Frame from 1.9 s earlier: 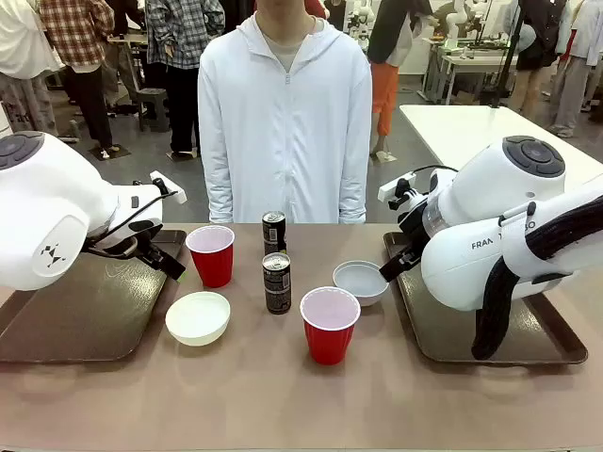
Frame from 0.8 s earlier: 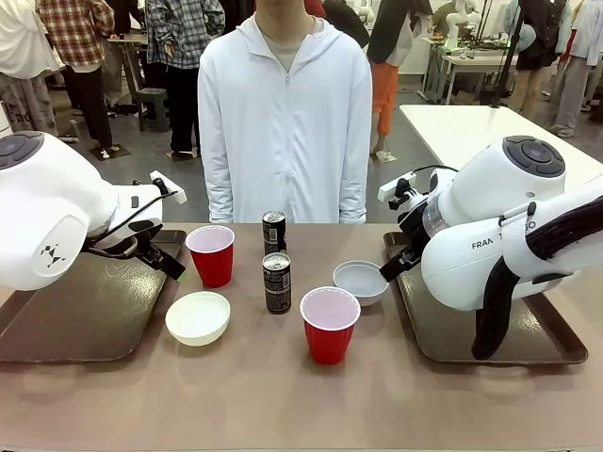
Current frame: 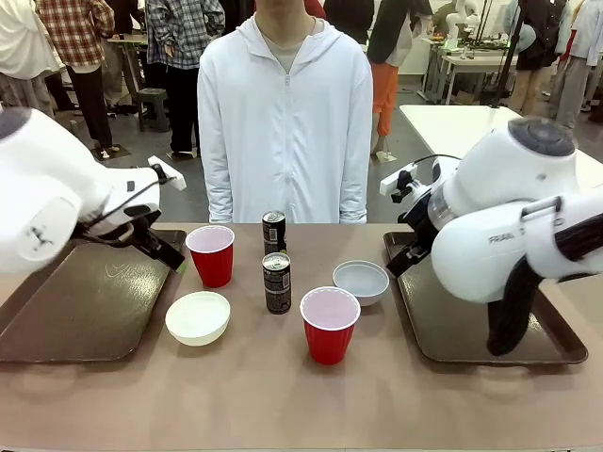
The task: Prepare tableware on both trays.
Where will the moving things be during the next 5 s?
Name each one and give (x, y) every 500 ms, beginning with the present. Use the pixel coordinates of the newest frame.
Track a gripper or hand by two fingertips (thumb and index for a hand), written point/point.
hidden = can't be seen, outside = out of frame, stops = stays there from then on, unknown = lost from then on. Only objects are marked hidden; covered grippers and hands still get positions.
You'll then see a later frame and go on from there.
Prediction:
black Pepsi can: (274, 234) (274, 234) (274, 234) (274, 234) (274, 234) (274, 234) (274, 234) (274, 234) (274, 233) (274, 232) (263, 149)
hand on the left: outside outside outside outside outside outside outside (240, 222)/(231, 230) (261, 226)/(253, 234) (283, 229)/(276, 239) (283, 154)/(275, 158)
robot's left gripper: (181, 269)/(150, 248) (157, 304)/(125, 287) (157, 301)/(125, 286) (90, 263)/(84, 275) (45, 254)/(41, 281) (5, 259)/(4, 290) outside stops
robot's right gripper: (422, 249)/(391, 272) (474, 282)/(437, 300) (474, 283)/(437, 301) (531, 301)/(502, 288) (573, 295)/(558, 263) (589, 306)/(577, 271) (595, 311)/(582, 275) (596, 311)/(582, 275) (596, 311)/(582, 275) (566, 294)/(535, 259) (498, 265)/(450, 246)

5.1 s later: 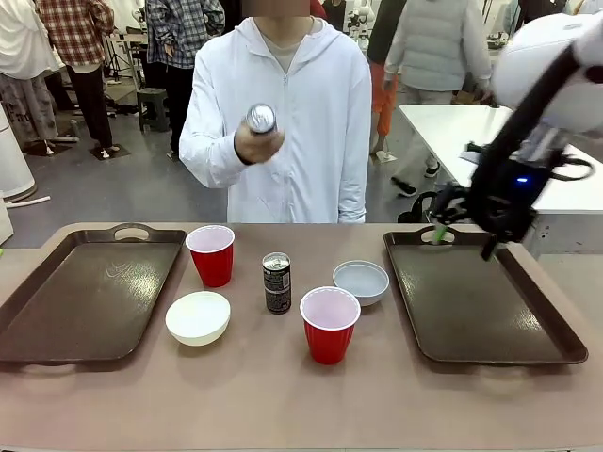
black Pepsi can: (260, 128) (176, 159) (92, 189) (74, 234) stops
grey bowl: (361, 282) (361, 282) (361, 282) (361, 282) (361, 282) (361, 282) (359, 282) (354, 282) (349, 282) (371, 276) (434, 258)
hand on the left: (282, 135)/(273, 137) (188, 162)/(170, 163) (93, 190)/(67, 189) (86, 233)/(54, 232) (91, 237)/(44, 235) (116, 209)/(106, 203) outside outside outside outside outside
robot's right gripper: (482, 259)/(434, 244) (423, 250)/(378, 246) (421, 264)/(379, 261) (405, 280)/(364, 278) (395, 286)/(355, 285) (395, 285)/(356, 284) (384, 285)/(360, 285) (371, 284)/(367, 284) (369, 284)/(368, 283) (375, 270)/(374, 270) (449, 244)/(448, 244)

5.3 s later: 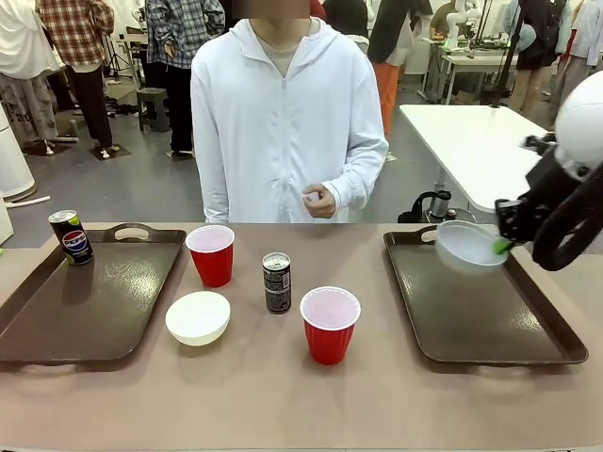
black Pepsi can: (277, 282) (277, 282) (280, 278) (370, 237) (409, 243) (449, 249) stops
grey bowl: (472, 248) (495, 248) (494, 250) (481, 270) (510, 289) (540, 308) (503, 304) (480, 301) stops
hand on the right: (303, 192)/(306, 203) (260, 255)/(281, 273) (267, 264)/(273, 282) (356, 229)/(369, 240) (394, 223)/(417, 232) (432, 218)/(465, 223) outside outside outside outside outside
robot's right gripper: (503, 252)/(502, 252) (524, 252)/(522, 252) (522, 255)/(521, 254) (512, 276)/(510, 276) (601, 307)/(600, 307) (578, 305)/(576, 305) (523, 305)/(521, 305) (517, 298)/(490, 296) (520, 295)/(490, 293) (559, 279)/(509, 277) (559, 281)/(509, 279)

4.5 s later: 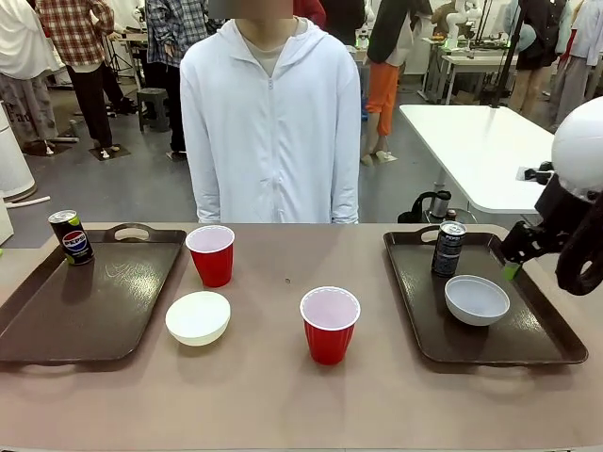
red plastic cup: (211, 255) (211, 255) (211, 255) (211, 255) (214, 250) (221, 237) (249, 165) (249, 125) (142, 215) (49, 268) (47, 272)
hand on the left: outside outside (227, 223)/(219, 231) (232, 228)/(190, 236) (237, 232)/(179, 241) (242, 233)/(197, 246) (271, 174)/(224, 175) (274, 140)/(224, 136) (165, 208)/(120, 218) (78, 260)/(42, 253) (102, 248)/(83, 235)
robot's left gripper: outside outside outside (7, 222)/outside (56, 210)/(22, 220) (145, 217)/(106, 219) (184, 217)/(143, 216) (184, 243)/(140, 236) (103, 275)/(58, 262) (63, 293)/(18, 280) (112, 272)/(68, 261)
robot's right gripper: (559, 279)/(509, 277) (559, 281)/(509, 279) (558, 282)/(509, 280) (598, 274)/(551, 259) outside outside outside stops

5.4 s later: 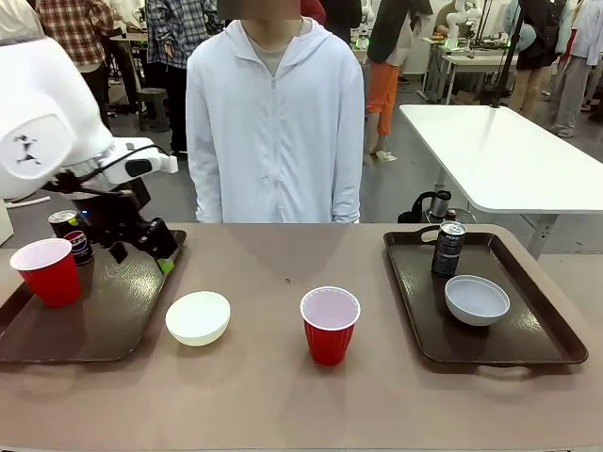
red plastic cup: (330, 324) (330, 324) (330, 324) (330, 324) (330, 324) (330, 324) (330, 324) (335, 306) (368, 276) (431, 267) (430, 269)
white bowl: (198, 318) (198, 318) (198, 318) (198, 318) (198, 318) (195, 312) (159, 293) (106, 278) (86, 280) (98, 287) (106, 301)
hand on the right: outside outside outside outside outside (325, 208)/(333, 216) (327, 263)/(359, 279) (318, 288)/(369, 311) (347, 262)/(395, 272) (403, 261)/(452, 253) (380, 223)/(405, 223)
robot's left gripper: (166, 271)/(124, 261) (186, 285)/(148, 272) (196, 301)/(161, 285) (192, 311)/(175, 301) (185, 309)/(177, 304) (179, 304)/(177, 303) (136, 275)/(134, 275) (77, 273)/(75, 272) (57, 277)/(55, 277) (72, 284)/(70, 284) (84, 297)/(82, 297)

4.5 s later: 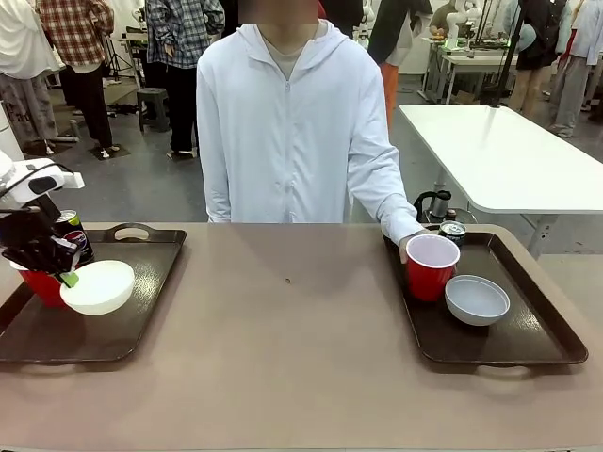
white bowl: (98, 287) (106, 301) (109, 308) stops
hand on the right: (403, 261)/(452, 253) (380, 223)/(405, 223) outside outside outside outside outside outside outside outside outside
robot's left gripper: (72, 284)/(70, 284) (84, 297)/(82, 297) (101, 302)/(65, 297) (97, 290)/(56, 284) (71, 278)/(28, 273) (67, 279)/(24, 274) (69, 279)/(25, 275) (83, 254)/(45, 251) (35, 228)/(7, 245) outside outside

